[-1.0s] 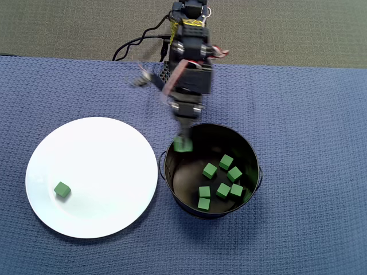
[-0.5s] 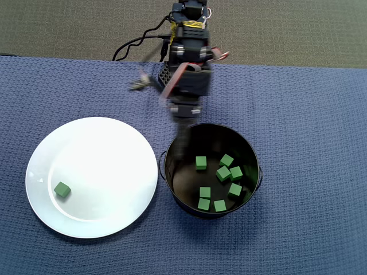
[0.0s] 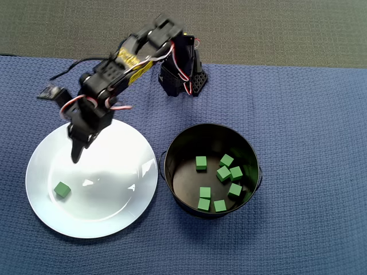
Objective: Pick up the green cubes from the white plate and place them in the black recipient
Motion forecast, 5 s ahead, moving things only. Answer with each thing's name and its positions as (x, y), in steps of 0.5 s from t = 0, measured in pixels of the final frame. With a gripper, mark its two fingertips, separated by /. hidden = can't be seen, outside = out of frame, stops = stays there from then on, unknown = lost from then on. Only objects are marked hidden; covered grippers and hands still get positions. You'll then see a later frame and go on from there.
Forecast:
green cube: (62, 190) (62, 190) (62, 190) (62, 190) (62, 190) (62, 190) (60, 188) (60, 188) (60, 188) (94, 172) (138, 151)
gripper: (86, 151)/(81, 158) (48, 163)/(55, 175) (35, 173)/(46, 185) (44, 185)/(55, 196) (55, 192)/(67, 202) (55, 193)/(70, 205) (52, 189)/(66, 201) (52, 189)/(66, 201) (53, 190)/(65, 201) (52, 188)/(54, 190) (93, 153)/(94, 154)

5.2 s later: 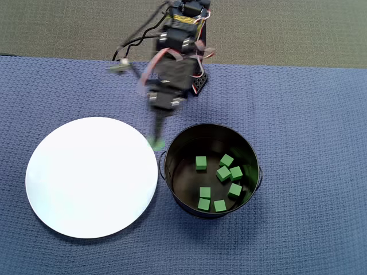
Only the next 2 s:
green cube: (155, 143) (183, 158) (205, 169) stops
gripper: (146, 144)/(146, 145) (201, 158)/(201, 160) (185, 124)/(186, 127) (177, 112)/(177, 112) (172, 124)/(172, 124)

